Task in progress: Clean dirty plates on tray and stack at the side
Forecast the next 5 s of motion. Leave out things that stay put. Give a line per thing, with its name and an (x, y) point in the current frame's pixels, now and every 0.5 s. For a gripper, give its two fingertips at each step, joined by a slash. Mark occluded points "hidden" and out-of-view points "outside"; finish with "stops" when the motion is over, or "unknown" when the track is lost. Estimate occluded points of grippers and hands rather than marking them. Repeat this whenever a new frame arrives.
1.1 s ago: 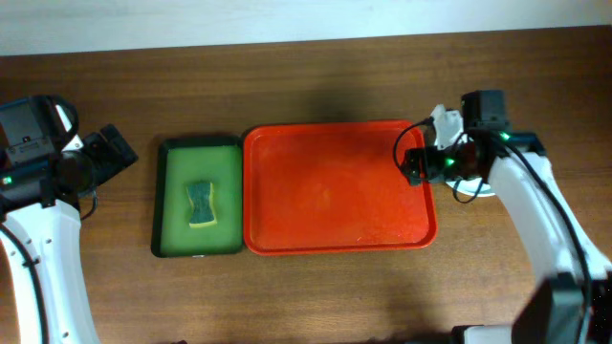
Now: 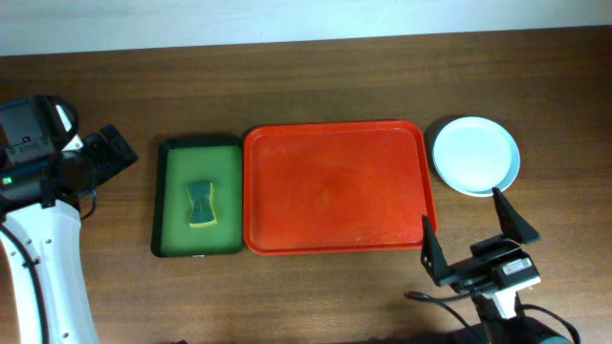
robot's left gripper: (76, 179)/(123, 147) (76, 179)/(123, 147) (76, 179)/(123, 147) (76, 179)/(123, 147) (67, 211)/(130, 182) (89, 213)/(150, 202) (63, 235)/(135, 239) (140, 210)/(192, 209) (158, 221)/(209, 220) stops
robot's right gripper: (426, 214)/(491, 188) (410, 213)/(459, 199) (417, 209)/(466, 201) stops

